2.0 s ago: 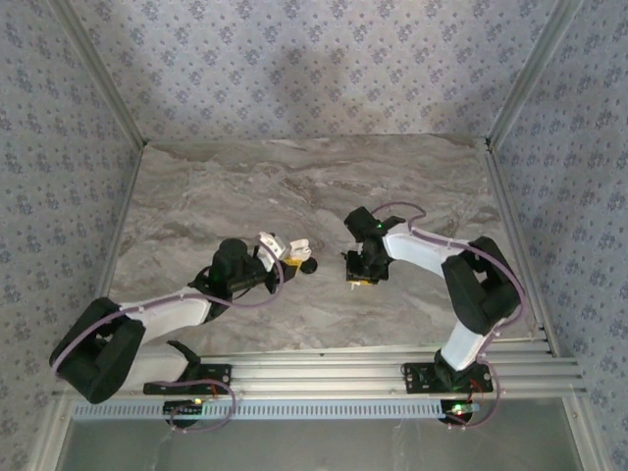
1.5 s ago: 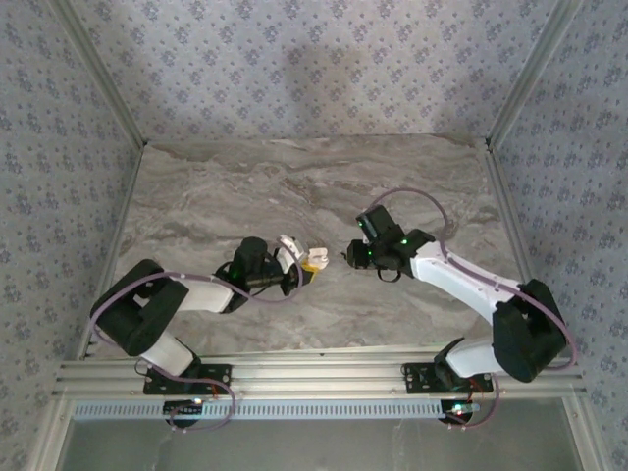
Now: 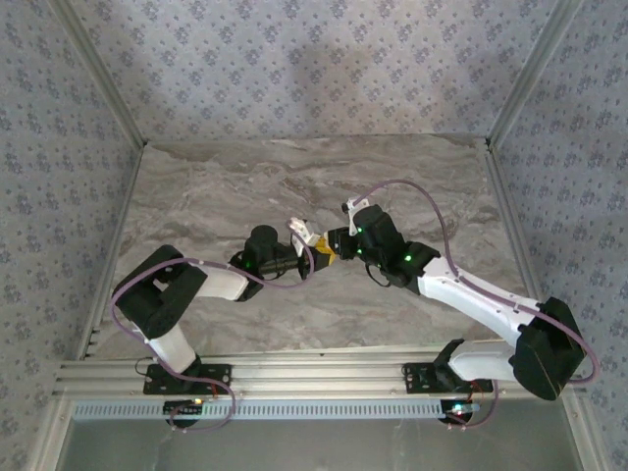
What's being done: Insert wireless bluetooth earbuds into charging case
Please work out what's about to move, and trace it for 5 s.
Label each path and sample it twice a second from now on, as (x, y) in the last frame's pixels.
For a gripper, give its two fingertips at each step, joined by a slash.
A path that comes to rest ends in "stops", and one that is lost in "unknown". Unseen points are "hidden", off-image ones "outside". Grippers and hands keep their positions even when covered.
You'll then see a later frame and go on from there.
white charging case: (333, 238) (335, 236) (336, 235) (336, 236) (339, 244) (339, 246) (338, 242) (338, 243) (338, 244) (349, 226) (361, 227)
robot's left gripper: (335, 246)/(337, 250) (335, 244)/(338, 249) (335, 243)/(338, 247) (337, 242)/(339, 247) (338, 249)/(339, 254) (337, 250)/(339, 256) (336, 248)/(338, 253) (336, 247)/(338, 252) (336, 247)/(337, 253) (345, 228)/(348, 231) (357, 229)/(362, 229)
robot's right gripper: (331, 236)/(338, 234) (330, 238)/(338, 236) (329, 243)/(340, 240) (342, 232)/(360, 227) (335, 230)/(346, 228) (333, 234)/(340, 233) (343, 236)/(352, 233) (333, 238)/(341, 236) (344, 234)/(350, 231) (383, 226)/(394, 232) (400, 241)/(412, 250)

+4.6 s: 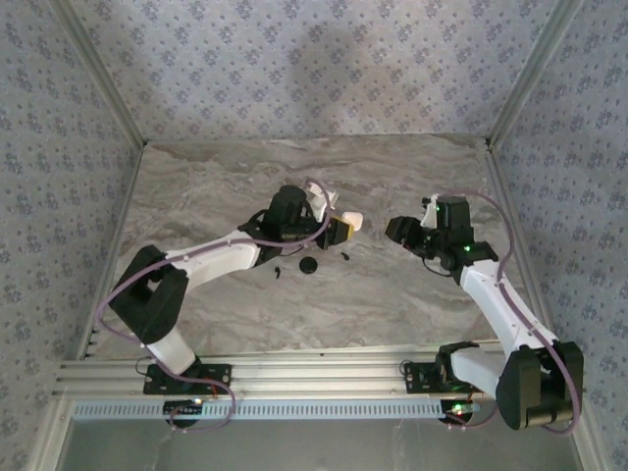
white charging case: (351, 221) (363, 229) (381, 243) (384, 248) (382, 248) (382, 248) (382, 248) (382, 248) (382, 248) (382, 248) hidden
robot's left gripper: (349, 226)/(352, 228) (362, 233)/(367, 232) (382, 247)/(386, 246) (382, 254)/(391, 250) (367, 252)/(380, 250) (331, 239)/(349, 240) (301, 258)/(320, 264) (296, 261)/(316, 267) (299, 264)/(318, 271) (302, 266)/(316, 271) (297, 265)/(311, 272)
robot's right gripper: (386, 230)/(398, 237) (402, 242)/(414, 251) (403, 249)/(414, 258) (403, 247)/(414, 256) (403, 248)/(415, 257) (396, 250)/(408, 259) (388, 249)/(402, 257) (383, 250)/(397, 256) (381, 250)/(396, 256) (381, 250)/(395, 256) (376, 251)/(389, 255)

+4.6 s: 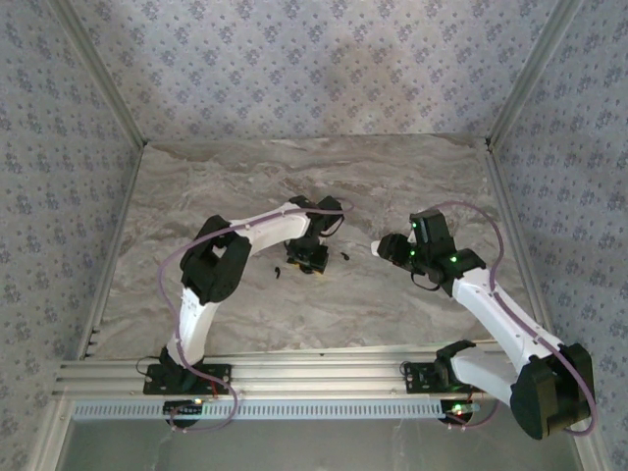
round black charging case: (308, 265) (316, 270) (325, 274) (333, 277) (337, 275) (337, 274) (344, 267) (344, 260) (332, 278) stops
robot's left gripper: (301, 266)/(316, 270) (301, 265)/(314, 272) (324, 270)/(330, 283) (331, 269)/(335, 284) (334, 269)/(338, 284) (334, 268)/(338, 283) (323, 251)/(329, 273) (314, 254)/(314, 276) (325, 267)/(321, 286) (326, 273)/(323, 284) (328, 280)/(327, 286)
robot's right gripper: (381, 250)/(395, 256) (374, 252)/(387, 256) (357, 260)/(366, 262) (341, 274)/(348, 275) (336, 276)/(342, 277) (335, 277)/(339, 278) (347, 271)/(350, 270) (349, 266)/(351, 262) (338, 283)/(338, 278) (336, 283)/(335, 278) (342, 285)/(344, 267)

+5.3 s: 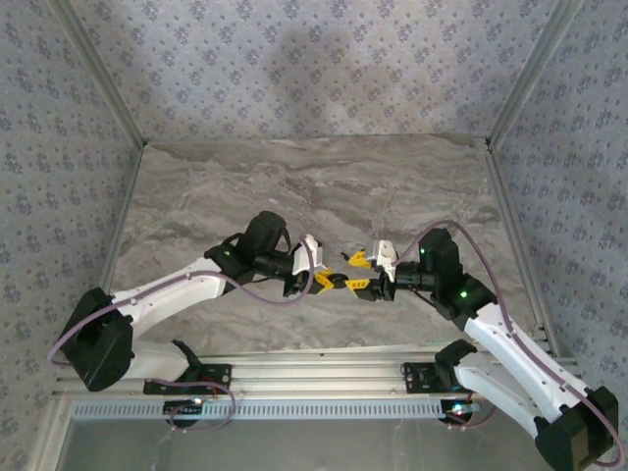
round black charging case: (338, 281) (338, 279) (339, 278) (337, 276) (337, 274) (339, 274) (332, 270) (317, 262) (303, 251) (291, 243) (291, 246)
robot's left gripper: (332, 279)/(332, 284) (335, 277)/(335, 282) (335, 275)/(335, 284) (336, 272)/(336, 285) (336, 275)/(336, 282) (336, 278)/(335, 284) (333, 276)/(333, 281) (313, 269)/(315, 273) (300, 255)/(303, 259) (290, 251)/(294, 254) (290, 253)/(294, 257)
robot's right gripper: (346, 286)/(349, 267) (341, 286)/(343, 272) (343, 281)/(343, 276) (343, 278)/(343, 274) (342, 276)/(342, 271) (345, 264)/(347, 254) (348, 257)/(352, 246) (354, 251)/(363, 247) (341, 245)/(352, 244) (332, 254)/(344, 252) (332, 259)/(342, 257)

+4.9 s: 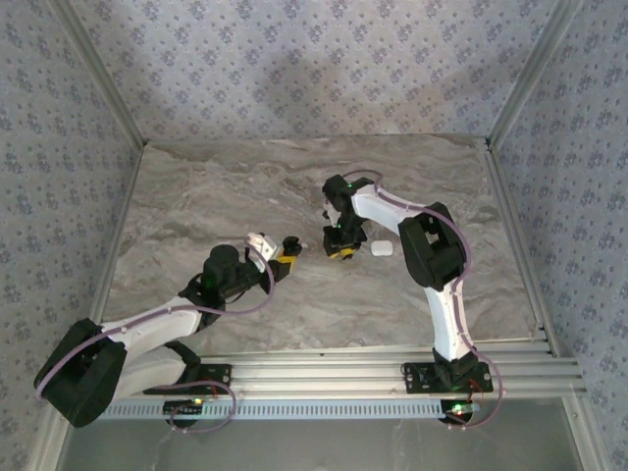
round black charging case: (291, 246) (291, 247) (291, 247) (291, 247) (290, 247) (290, 247) (290, 248) (302, 242) (320, 232) (328, 226) (331, 223)
black earbud: (347, 257) (346, 258) (346, 258) (346, 258) (345, 258) (345, 259) (346, 259) hidden (345, 218) (341, 219) (334, 221)
robot's left gripper: (290, 253)/(294, 257) (290, 253)/(293, 257) (290, 254)/(293, 257) (290, 254)/(293, 258) (289, 254)/(292, 258) (288, 253)/(292, 257) (288, 254)/(291, 258) (297, 253)/(300, 256) (321, 237)/(324, 241) (331, 230)/(333, 234) (331, 230)/(334, 234)
robot's right gripper: (332, 257)/(342, 255) (334, 259)/(345, 257) (345, 253)/(356, 254) (343, 256)/(353, 256) (340, 254)/(349, 255) (341, 256)/(349, 256) (344, 256)/(348, 256) (350, 234)/(355, 235) (350, 215)/(354, 216) (342, 211)/(345, 211) (338, 215)/(341, 214)

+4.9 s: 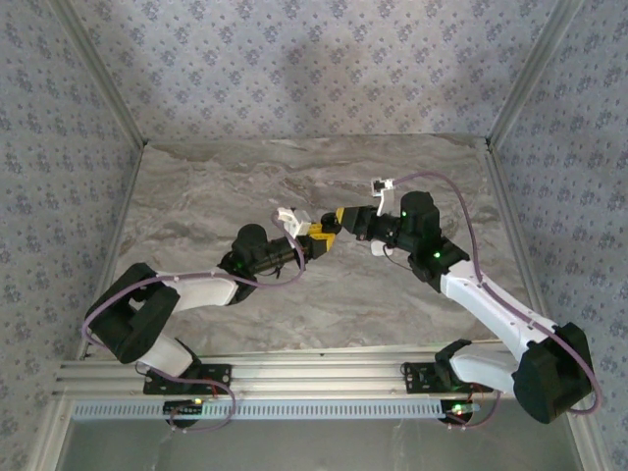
round black charging case: (331, 223) (331, 222) (331, 221) (331, 221) (310, 218) (283, 215) (257, 213) (233, 221) (225, 227) stops
robot's left gripper: (331, 230)/(334, 234) (332, 229)/(334, 233) (332, 229)/(334, 232) (332, 228)/(334, 232) (331, 227)/(334, 231) (314, 221)/(317, 225) (262, 219)/(266, 220) (234, 230)/(238, 230) (228, 235)/(232, 234) stops
robot's right gripper: (338, 214)/(341, 214) (337, 217)/(340, 217) (337, 220)/(342, 219) (338, 222)/(347, 220) (345, 218)/(354, 217) (338, 228)/(350, 227) (308, 238)/(321, 237) (284, 258)/(296, 258) (277, 266)/(287, 266) (273, 270)/(283, 270) (275, 276)/(284, 276)

